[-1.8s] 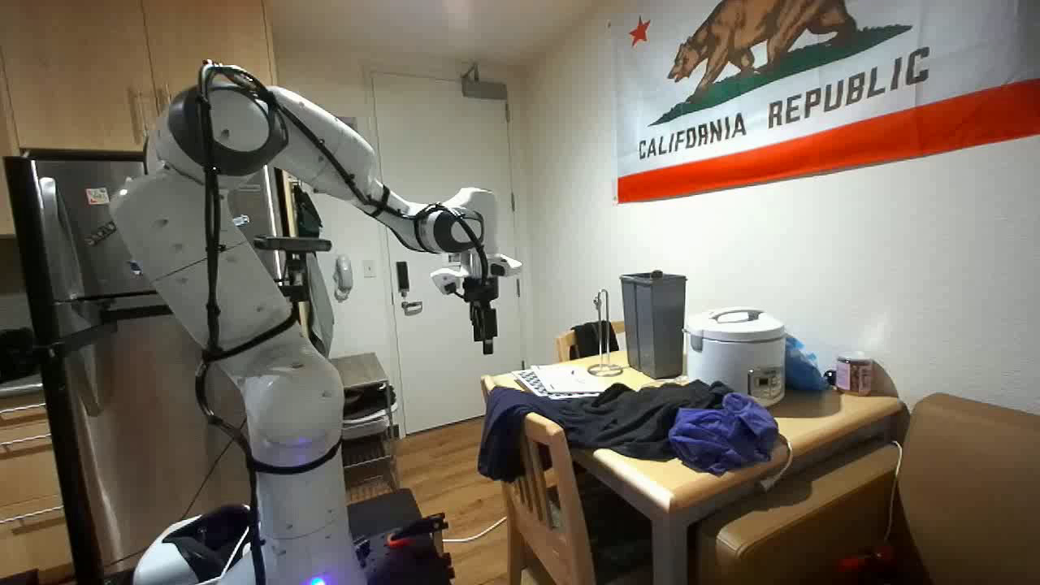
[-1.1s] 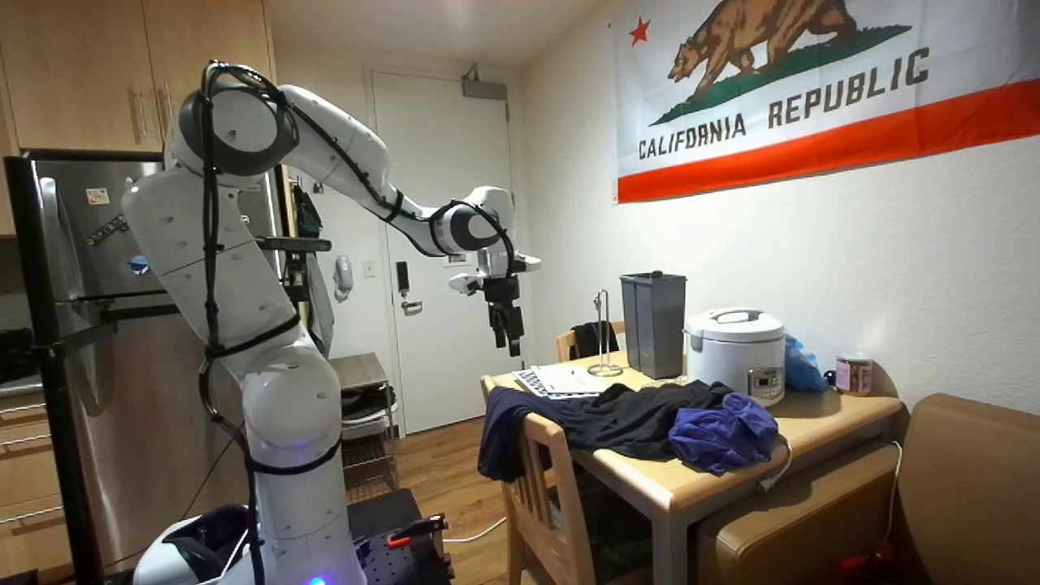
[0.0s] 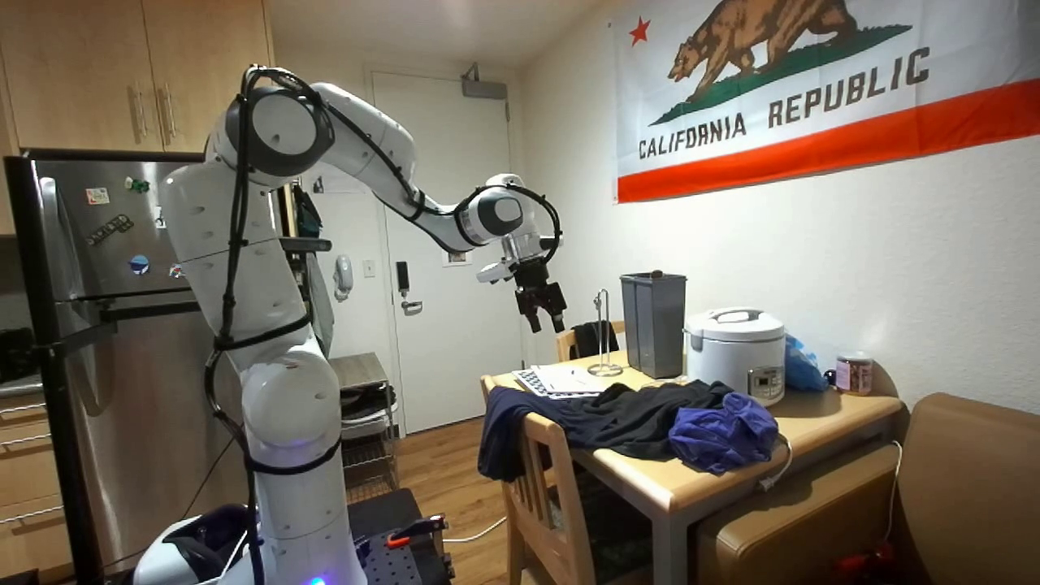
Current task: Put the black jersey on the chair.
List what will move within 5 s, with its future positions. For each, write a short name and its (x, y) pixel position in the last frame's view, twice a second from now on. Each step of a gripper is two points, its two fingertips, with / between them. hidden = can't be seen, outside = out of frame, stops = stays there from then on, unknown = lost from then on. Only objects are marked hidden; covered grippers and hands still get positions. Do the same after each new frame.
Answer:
gripper: (560, 332)/(538, 332) (586, 335)/(560, 335) (592, 340)/(565, 339) (598, 361)/(569, 358) (606, 378)/(576, 372) (610, 380)/(579, 375) (636, 393)/(606, 385) (668, 414)/(640, 403) (670, 415)/(652, 408) (665, 396)/(663, 395) (659, 374)/(657, 374)

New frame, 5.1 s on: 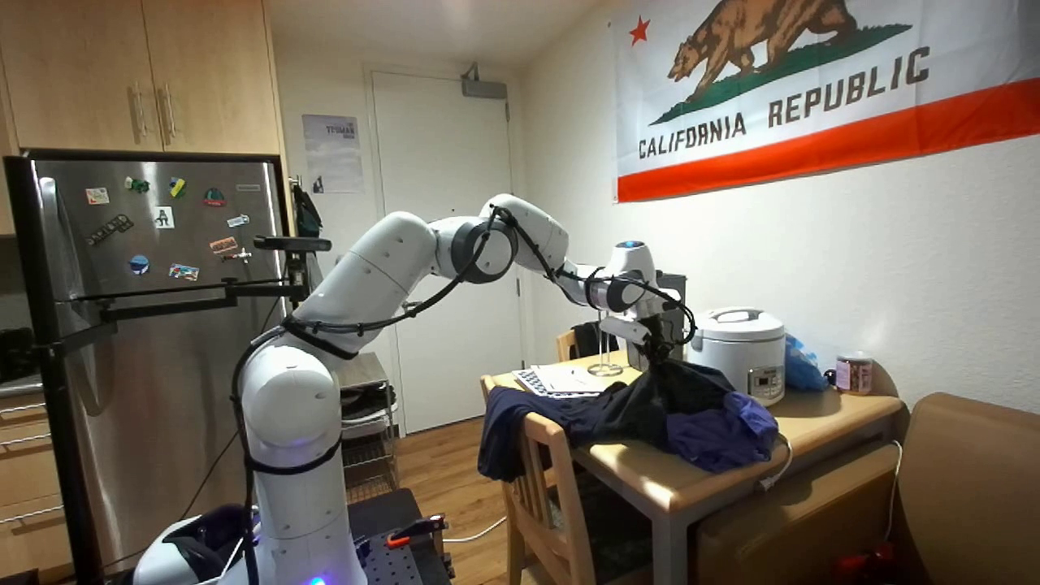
black jersey: (656, 401) (652, 390) (643, 380) (634, 372) (620, 369) (618, 367) (596, 365) (561, 365) (551, 368) (541, 372) (533, 375)
gripper: (658, 371)/(656, 370) (647, 343)/(645, 342) (637, 320)/(635, 320) (623, 303)/(621, 303) (602, 299)/(600, 299) (601, 301)/(599, 301) (576, 284)/(575, 284) (535, 284)/(533, 284) (519, 288)/(518, 288) (491, 294)/(490, 294) (484, 304)/(483, 303)

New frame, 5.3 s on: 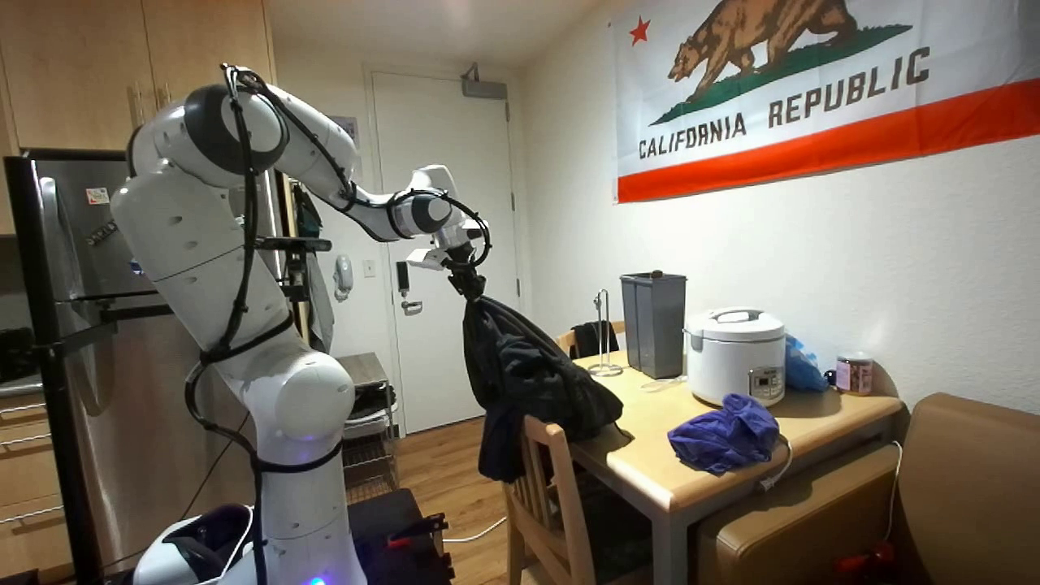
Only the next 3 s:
black jersey: (531, 377) (528, 381) (528, 393) stops
gripper: (477, 310)/(476, 309) (461, 328)/(460, 327) (456, 339)/(452, 336) (459, 339)/(444, 331) (499, 311)/(477, 306) (533, 279)/(509, 281) (565, 263)/(539, 269)

